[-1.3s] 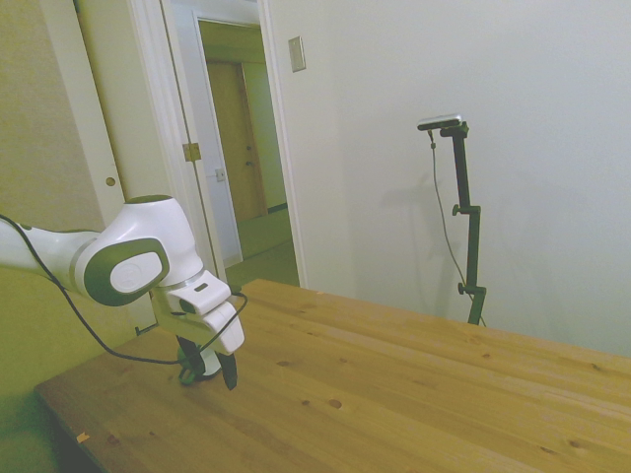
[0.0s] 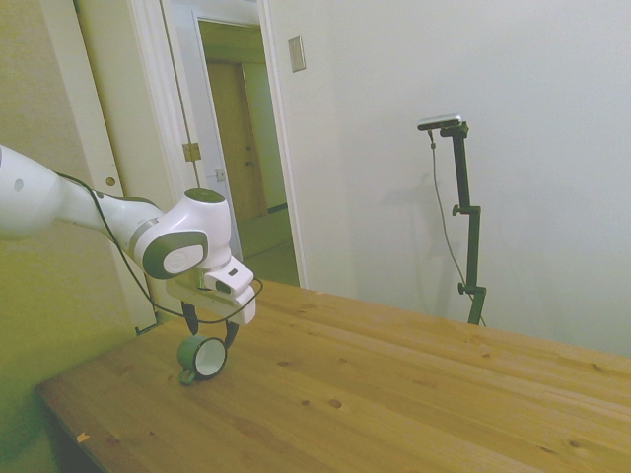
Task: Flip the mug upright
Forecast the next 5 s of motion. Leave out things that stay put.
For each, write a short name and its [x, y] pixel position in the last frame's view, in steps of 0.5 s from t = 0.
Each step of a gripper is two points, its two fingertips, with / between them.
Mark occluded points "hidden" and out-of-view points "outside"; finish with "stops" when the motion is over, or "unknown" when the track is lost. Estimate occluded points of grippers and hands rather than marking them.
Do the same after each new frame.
green enamel mug: [202, 359] [202, 359] [202, 359] [202, 359] [201, 359] [200, 359] [198, 357] [195, 353] [192, 350] [184, 340] [178, 337]
gripper: [227, 345]/[197, 332] [220, 346]/[190, 330] [216, 353]/[188, 332] [208, 358]/[184, 334] [196, 355]/[174, 329] [191, 351]/[170, 325] [189, 351]/[170, 328] [185, 344]/[176, 334] [179, 335]/[179, 335] [171, 326]/[171, 326] [164, 327]/[164, 327]

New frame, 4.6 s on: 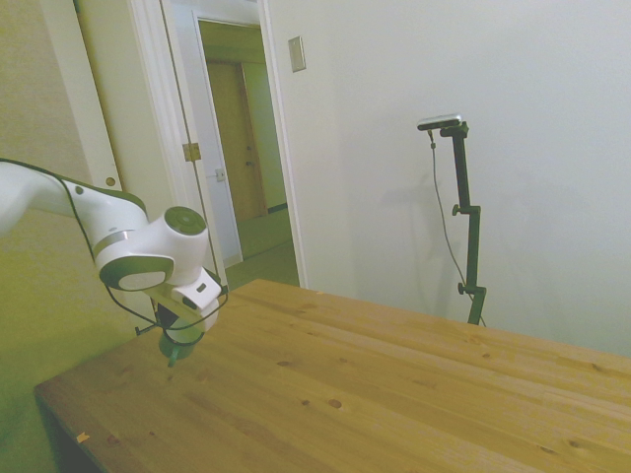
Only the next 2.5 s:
green enamel mug: [181, 338] [177, 337] [183, 351] [189, 366] [194, 373] [198, 376]
gripper: [168, 325]/[168, 325] [164, 327]/[164, 327] [173, 343]/[173, 343] [178, 358]/[178, 358] [184, 364]/[184, 364] [185, 365]/[185, 365]

